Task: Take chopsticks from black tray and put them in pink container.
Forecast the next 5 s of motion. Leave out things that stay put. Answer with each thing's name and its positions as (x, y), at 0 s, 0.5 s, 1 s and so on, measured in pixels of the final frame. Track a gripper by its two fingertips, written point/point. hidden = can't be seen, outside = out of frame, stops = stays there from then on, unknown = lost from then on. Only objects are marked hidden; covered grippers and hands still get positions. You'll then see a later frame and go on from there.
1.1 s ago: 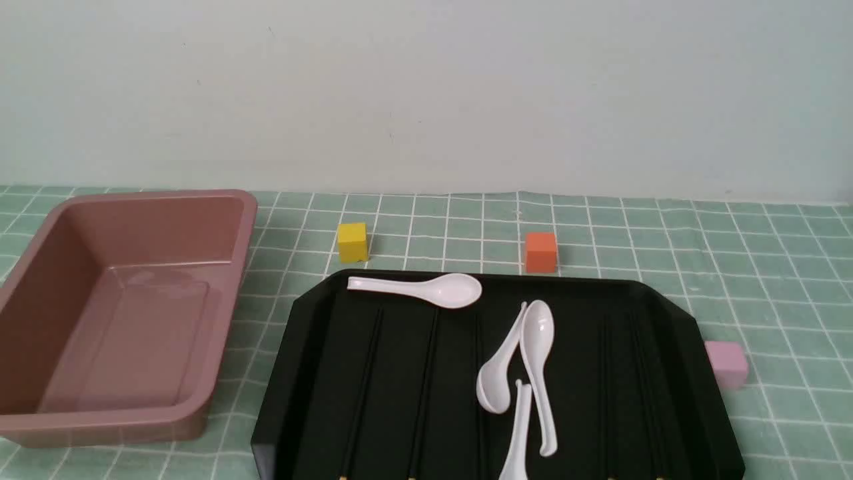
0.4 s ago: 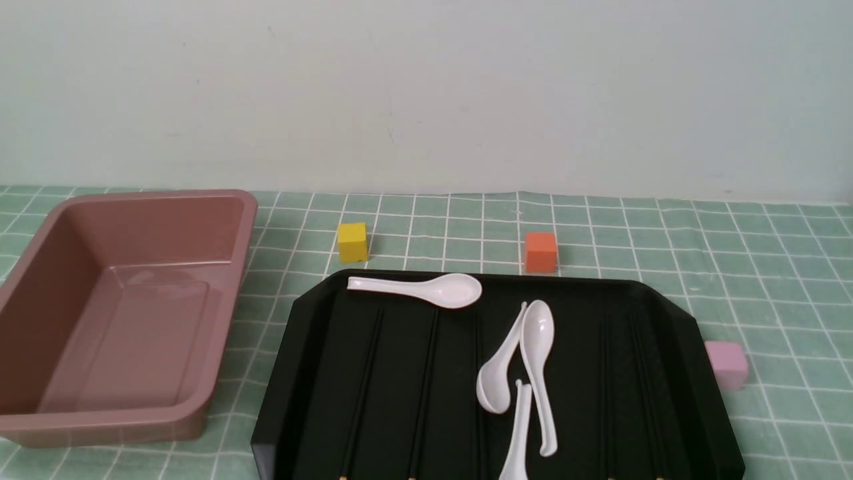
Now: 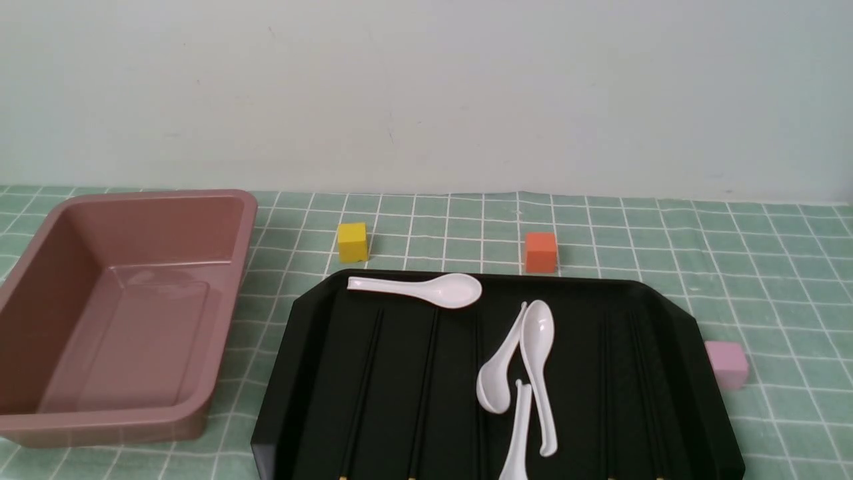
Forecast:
pair of black chopsticks: (361, 399) (361, 399) (361, 399) (361, 399) (361, 399) (361, 399) (361, 399) (357, 399) (346, 316) (153, 258) (105, 307)
robot's left gripper: outside outside outside outside (208, 478)/(208, 478) (340, 470)/(353, 469) (326, 439)/(360, 439) (328, 456)/(356, 456) (344, 411)/(357, 410) (91, 258)/(106, 253) (104, 319)/(121, 314)

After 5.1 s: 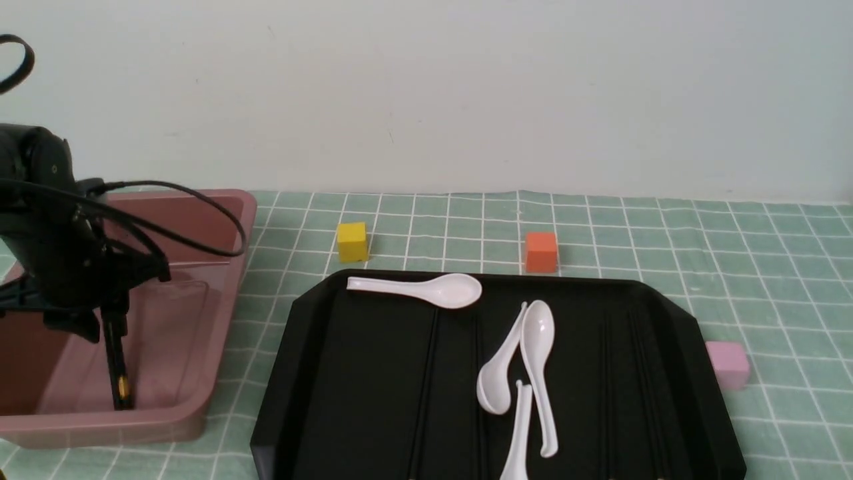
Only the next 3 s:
robot's left gripper: (99, 333)/(123, 327) (61, 291)/(61, 291) (118, 420)/(118, 420) outside outside outside outside

